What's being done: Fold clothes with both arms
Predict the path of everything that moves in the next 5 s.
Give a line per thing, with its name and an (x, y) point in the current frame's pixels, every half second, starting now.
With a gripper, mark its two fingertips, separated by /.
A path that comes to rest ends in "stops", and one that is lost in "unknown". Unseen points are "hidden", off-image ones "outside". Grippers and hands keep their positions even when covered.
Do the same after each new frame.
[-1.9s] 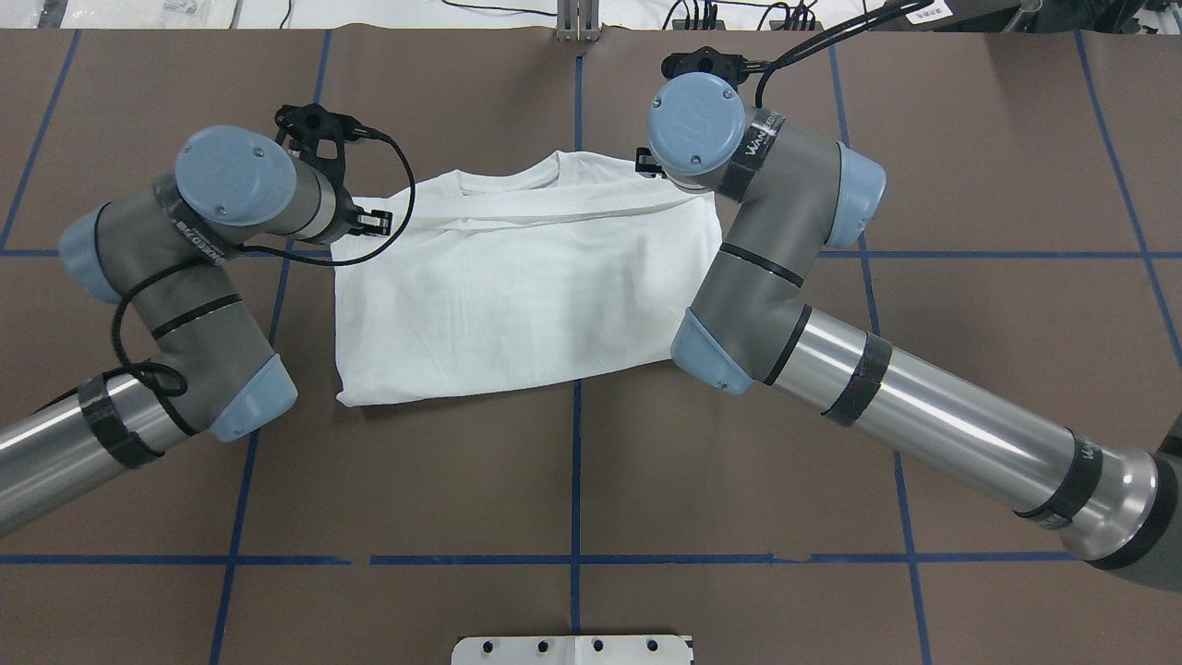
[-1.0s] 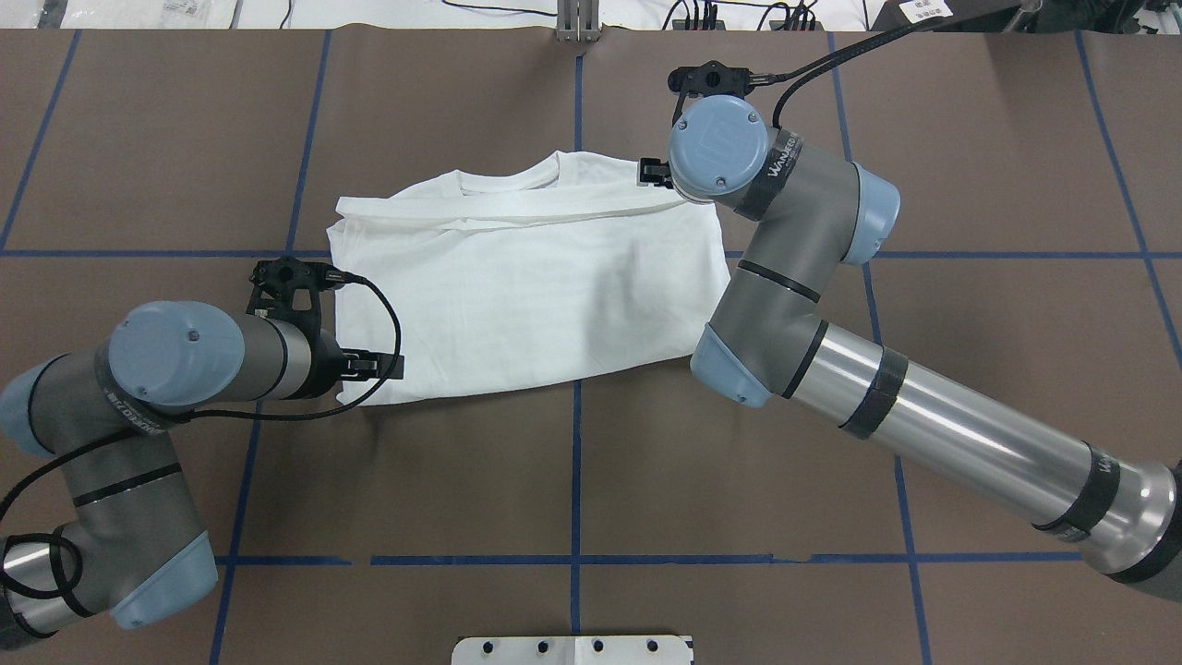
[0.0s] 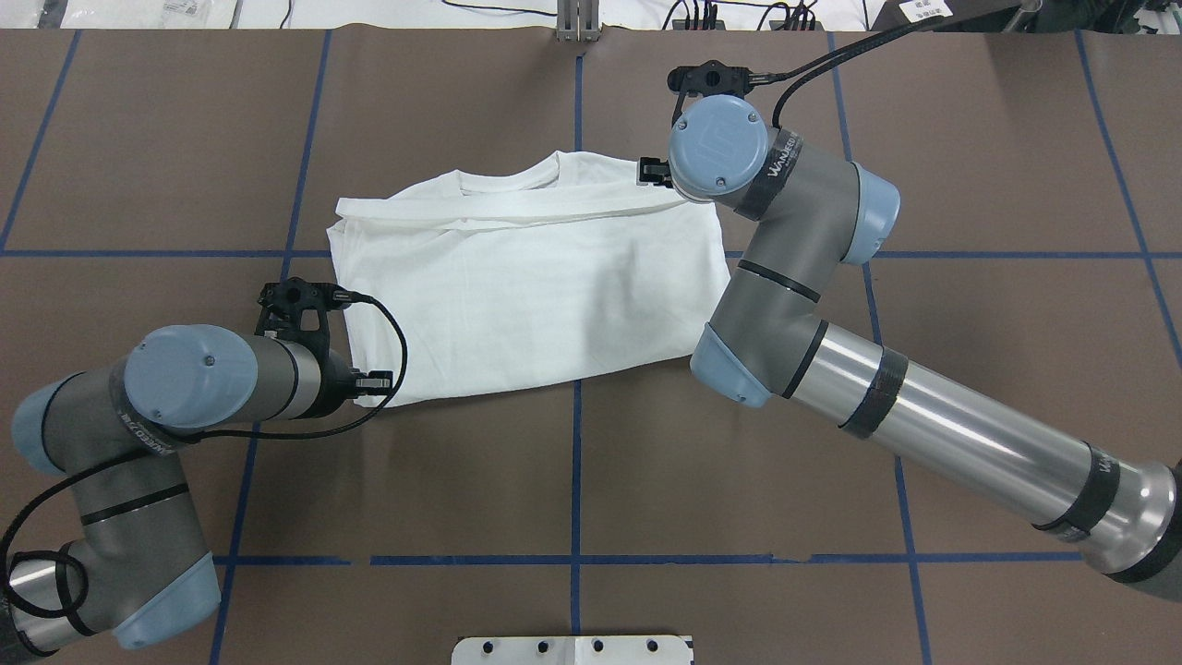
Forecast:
white T-shirt: (528, 281) (476, 276) (424, 268) (394, 234) (391, 225) (390, 225) (390, 225) (390, 225) (390, 225) (392, 227) (442, 251)
robot's left gripper: (368, 384)/(380, 384) (320, 354)/(321, 354) (221, 201)/(222, 201) (267, 83)/(268, 83) (256, 66)/(296, 77) (229, 68)/(293, 87) (222, 74)/(286, 91) (221, 75)/(285, 93) (220, 75)/(284, 93) (219, 76)/(283, 93) (214, 84)/(278, 102)
robot's right gripper: (664, 179)/(730, 180) (663, 179)/(730, 180) (662, 178)/(730, 180) (654, 174)/(721, 177) (594, 175)/(661, 186) (506, 192)/(565, 207) (494, 205)/(538, 215) (499, 213)/(537, 222) (501, 220)/(533, 227) (505, 219)/(507, 219) (557, 247)/(559, 247)

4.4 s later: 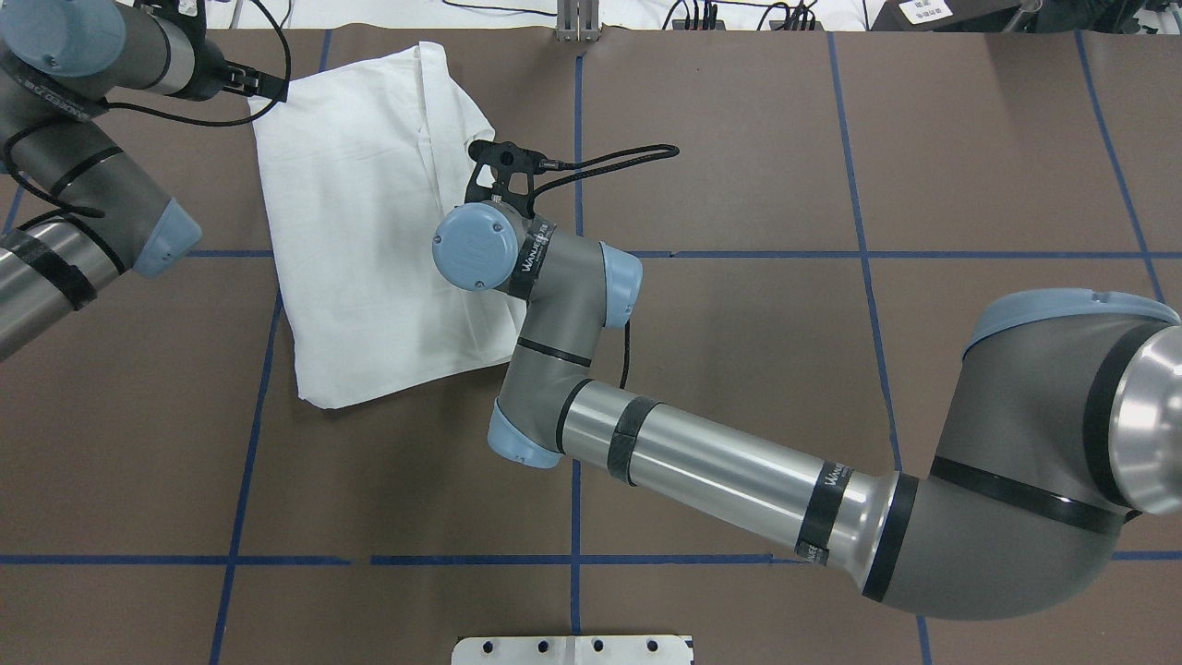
white T-shirt: (390, 225) (417, 240) (523, 283) (563, 307) (563, 307) (563, 307) (563, 307) (566, 307) stops
robot's left gripper: (219, 75)/(283, 93) (215, 83)/(279, 101) (215, 87)/(279, 104) (218, 88)/(281, 105) (217, 90)/(280, 106) (216, 90)/(280, 106) (216, 90)/(280, 107) (217, 91)/(280, 108) (220, 96)/(283, 112) stops
robot's right gripper: (508, 220)/(511, 221) (530, 235)/(533, 236) (649, 295)/(652, 295) (684, 335)/(699, 336) (619, 301)/(685, 307) (579, 274)/(644, 272) (601, 284)/(663, 277) (613, 289)/(673, 278) (615, 283)/(676, 271) (624, 285)/(685, 272) (641, 288)/(702, 273)

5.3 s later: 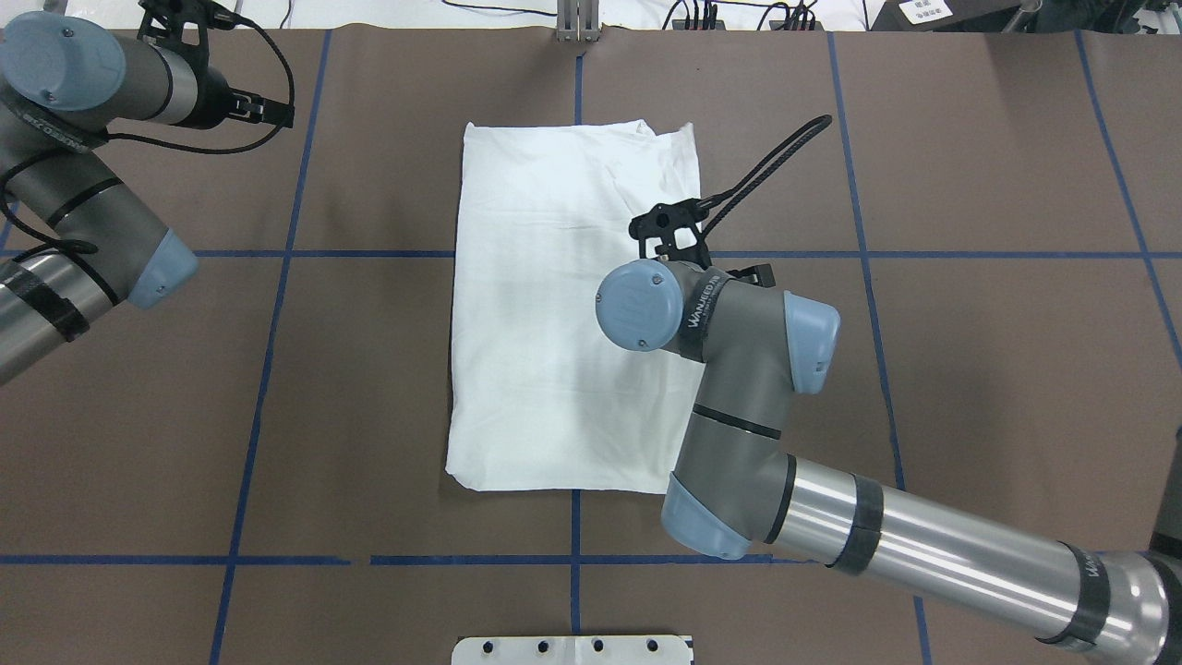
robot's left gripper: (227, 103)/(290, 118) (230, 103)/(292, 118) (272, 137)/(333, 143) (341, 288)/(400, 282) (406, 431)/(470, 416) (431, 456)/(491, 440) (441, 455)/(492, 441) (461, 456)/(497, 446) (481, 451)/(483, 451) stops
robot's right gripper: (692, 299)/(755, 281) (748, 298)/(814, 276) (702, 295)/(775, 284) (710, 336)/(779, 347) (707, 357)/(773, 374) (705, 361)/(771, 378) (702, 363)/(769, 380) (701, 367)/(767, 383) (694, 391)/(756, 417) (662, 447)/(716, 489) (639, 464)/(683, 509)

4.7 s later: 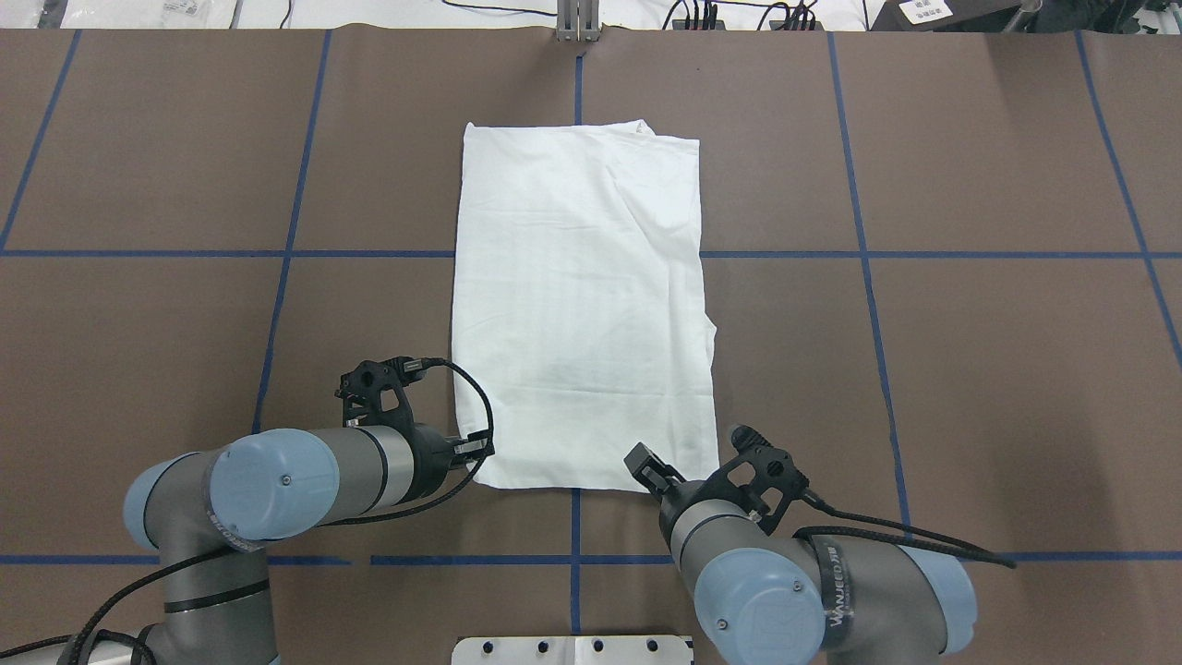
robot's right gripper: (648, 458)/(699, 503) (641, 460)/(683, 506) (649, 460)/(685, 501) (636, 454)/(671, 495) (638, 448)/(667, 483) (645, 456)/(665, 479) (637, 456)/(679, 503) (639, 459)/(678, 502) (632, 459)/(668, 499) (625, 456)/(659, 497) (626, 454)/(649, 482)

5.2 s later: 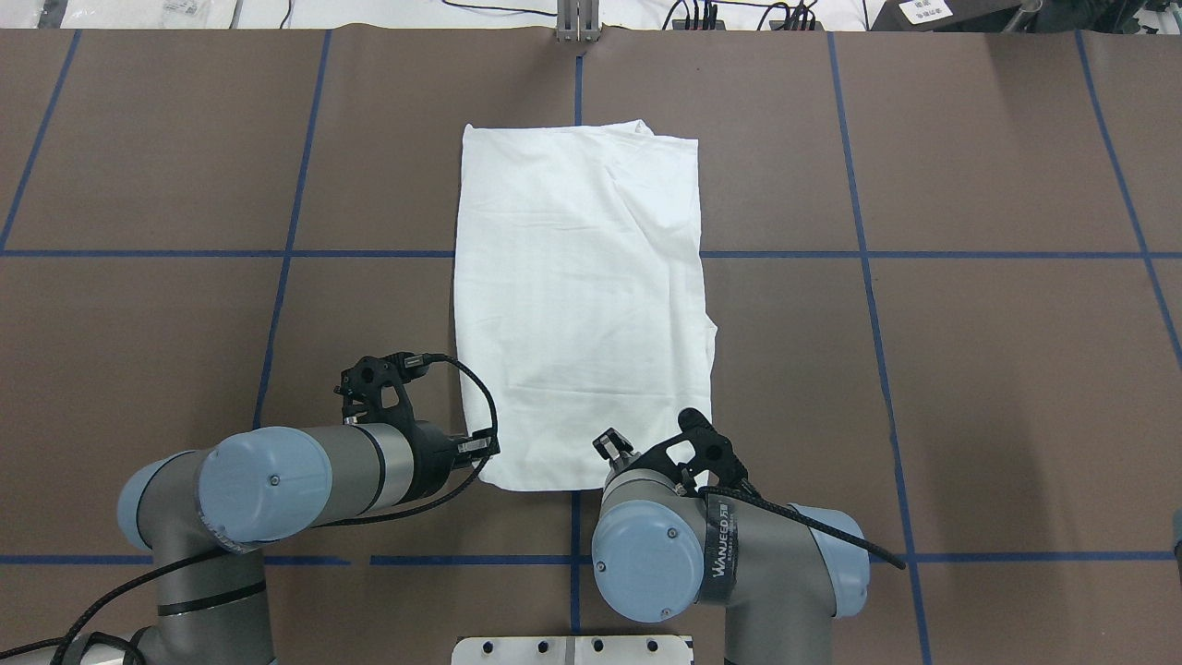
white T-shirt: (582, 308) (579, 321) (563, 383) (554, 401) (551, 389) (546, 380) (539, 371) stops
robot's left gripper: (489, 447)/(491, 446) (493, 453)/(495, 453) (467, 484)/(469, 483) (461, 450)/(464, 449) (437, 374)/(440, 374) (435, 322)/(438, 322) (432, 298)/(449, 296) (396, 294)/(465, 290) (395, 285)/(462, 289) (368, 260)/(434, 271) (365, 259)/(431, 269)
robot's right gripper: (633, 459)/(643, 471) (646, 442)/(647, 444) (692, 478)/(695, 481) (656, 435)/(658, 438) (611, 374)/(613, 376) (598, 329)/(600, 330) (588, 286)/(616, 306) (580, 260)/(643, 300) (572, 248)/(635, 284) (570, 262)/(620, 290) (578, 287)/(619, 308)

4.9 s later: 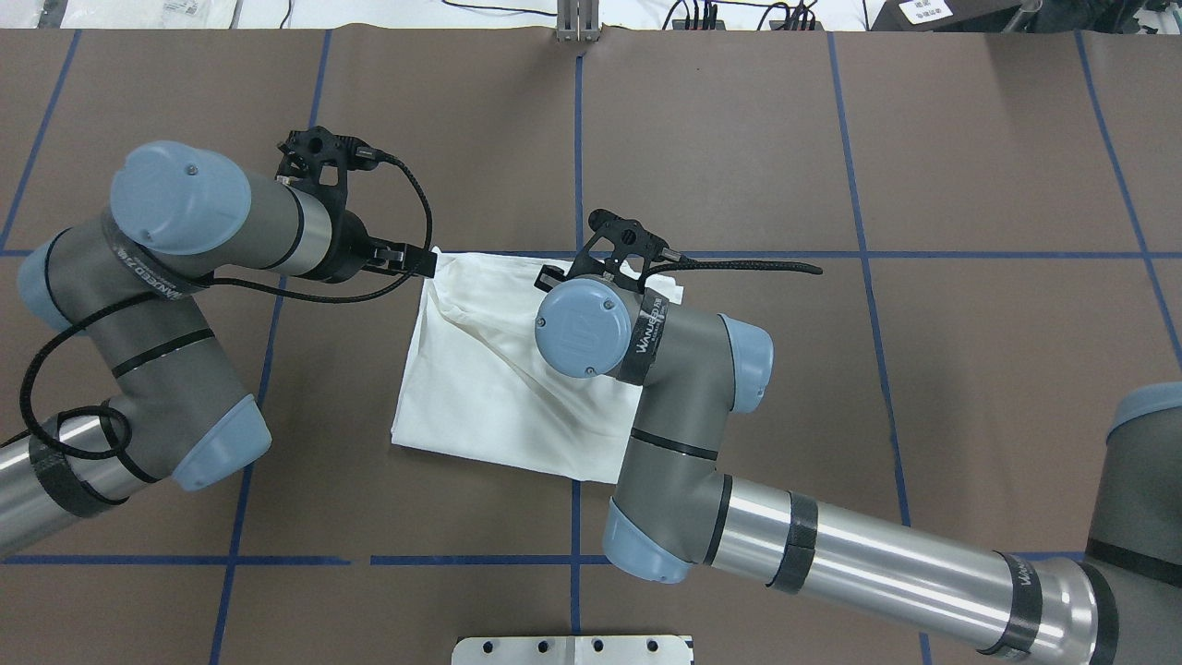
white T-shirt: (537, 368) (537, 368) (537, 368) (537, 368) (537, 368) (537, 368) (537, 366) (551, 358) (575, 346) (596, 336) (599, 335)
robot's right gripper: (576, 285)/(618, 306) (583, 291)/(625, 310) (587, 293)/(624, 309) (584, 289)/(617, 304) (593, 292)/(622, 304) (606, 299)/(614, 303) (617, 294)/(618, 294) (654, 288)/(655, 288) (675, 265)/(676, 265) (700, 262)/(701, 262) (704, 260)/(714, 263)

